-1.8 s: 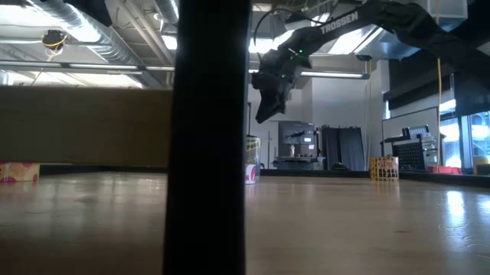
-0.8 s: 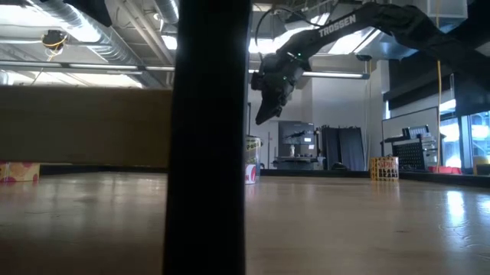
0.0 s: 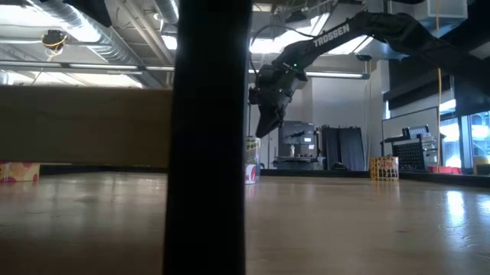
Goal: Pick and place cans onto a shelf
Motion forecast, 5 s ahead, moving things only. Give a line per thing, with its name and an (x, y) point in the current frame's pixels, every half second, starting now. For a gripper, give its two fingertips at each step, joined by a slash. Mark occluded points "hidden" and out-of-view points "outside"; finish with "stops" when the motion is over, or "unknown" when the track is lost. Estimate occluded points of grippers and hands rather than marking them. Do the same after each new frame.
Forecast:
tall can with yellow and blue label: (247, 159) (247, 159) (247, 159) (247, 159) (247, 159) (247, 159) (249, 159) (251, 158) (249, 156) (247, 155) (239, 143)
wooden shelf with black metal frame: (130, 130) (130, 130) (130, 130) (130, 130) (130, 130) (130, 130) (130, 130) (130, 130) (130, 130) (128, 129) (121, 126)
right gripper: (256, 135)/(260, 138) (255, 136)/(260, 139) (254, 139)/(259, 142) (253, 141)/(259, 144) (253, 141)/(258, 143) (253, 141)/(258, 142) (253, 141)/(258, 142) (253, 140)/(258, 141) (250, 138)/(255, 139) (247, 136)/(252, 137) (241, 124)/(246, 125)

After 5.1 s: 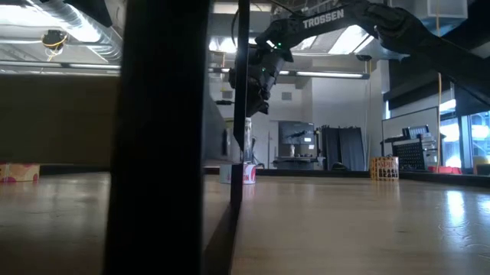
tall can with yellow and blue label: (237, 141) (242, 140) (246, 139) (250, 138) (234, 125) (217, 112) (205, 106) (198, 103) hidden hidden hidden
right gripper: (240, 121)/(244, 122) (242, 119)/(247, 121) (244, 118)/(249, 120) (246, 117)/(251, 118) (235, 102)/(240, 103) (223, 86)/(229, 88) (209, 81)/(215, 83) (199, 84)/(205, 86) (195, 97)/(201, 99) (195, 109)/(202, 111) (193, 116)/(204, 118)

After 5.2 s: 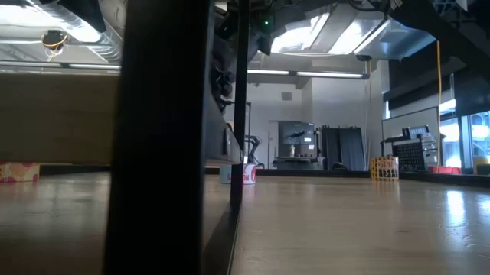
right gripper: (190, 115)/(207, 118) (187, 80)/(203, 83) (173, 40)/(191, 42) (154, 23)/(175, 25) (142, 42)/(167, 44) (138, 57)/(165, 59) (138, 54)/(165, 56) (137, 59)/(164, 61) (135, 80)/(162, 81) (139, 94)/(165, 96) (142, 99)/(166, 101)

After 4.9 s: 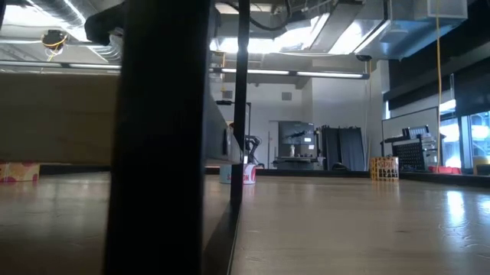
tall can with yellow and blue label: hidden hidden hidden hidden hidden (96, 79) (19, 48) hidden hidden hidden hidden
right gripper: (142, 98)/(167, 99) (142, 104)/(162, 105) (147, 105)/(156, 107) (146, 97)/(155, 99) (136, 78)/(145, 80) (93, 52)/(102, 54) (16, 15)/(23, 18) outside outside outside outside

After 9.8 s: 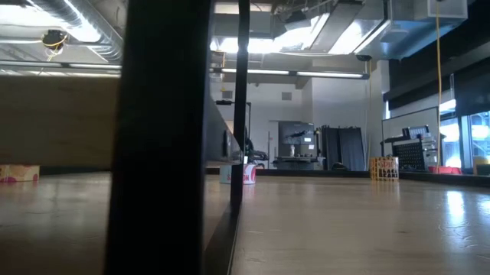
orange can: hidden hidden hidden hidden hidden hidden hidden hidden hidden (488, 80) (426, 75)

